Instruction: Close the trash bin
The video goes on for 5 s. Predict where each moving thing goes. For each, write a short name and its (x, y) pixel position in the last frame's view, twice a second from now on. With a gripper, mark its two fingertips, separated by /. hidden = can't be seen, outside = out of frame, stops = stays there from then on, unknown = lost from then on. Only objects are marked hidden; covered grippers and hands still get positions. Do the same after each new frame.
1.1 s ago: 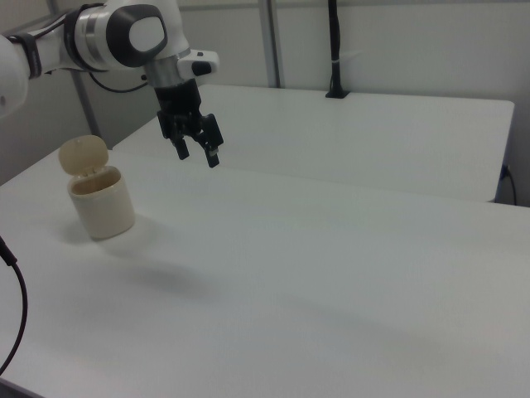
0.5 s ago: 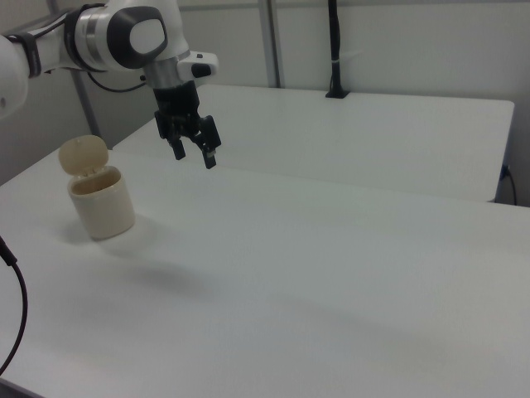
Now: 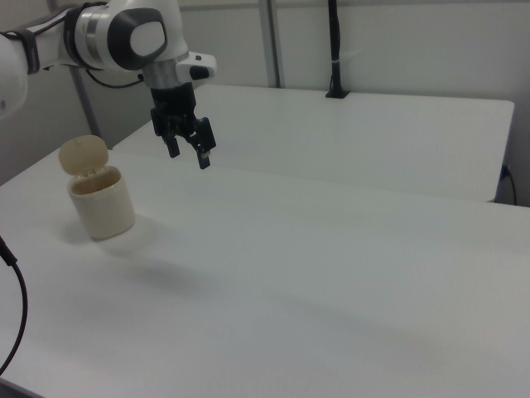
cream trash bin lid: (84, 155) (84, 155) (84, 155) (84, 155) (84, 155) (84, 155) (84, 157) (87, 163) (90, 169) (92, 174) (94, 179)
gripper: (206, 167)/(178, 157) (206, 170)/(179, 161) (194, 169)/(188, 169) (156, 140)/(150, 141) (104, 114)/(103, 114) (84, 127)/(84, 127) (83, 127)/(83, 127) (85, 139)/(85, 139) (90, 157)/(90, 157) (95, 181)/(95, 181) (96, 186)/(96, 187)

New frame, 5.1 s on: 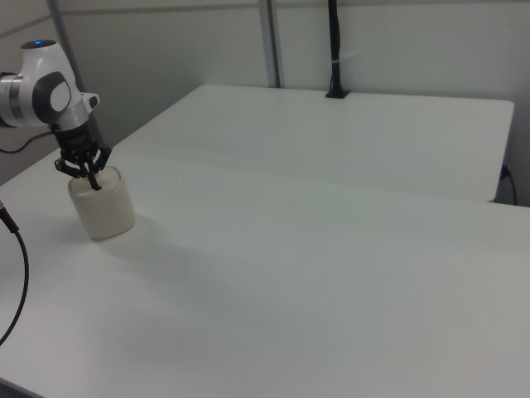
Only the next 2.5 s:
gripper: (96, 186)/(96, 186) (101, 168)/(78, 175) (113, 161)/(77, 174) (117, 139)/(78, 149) (172, 142)/(131, 142) (186, 151)/(153, 143)

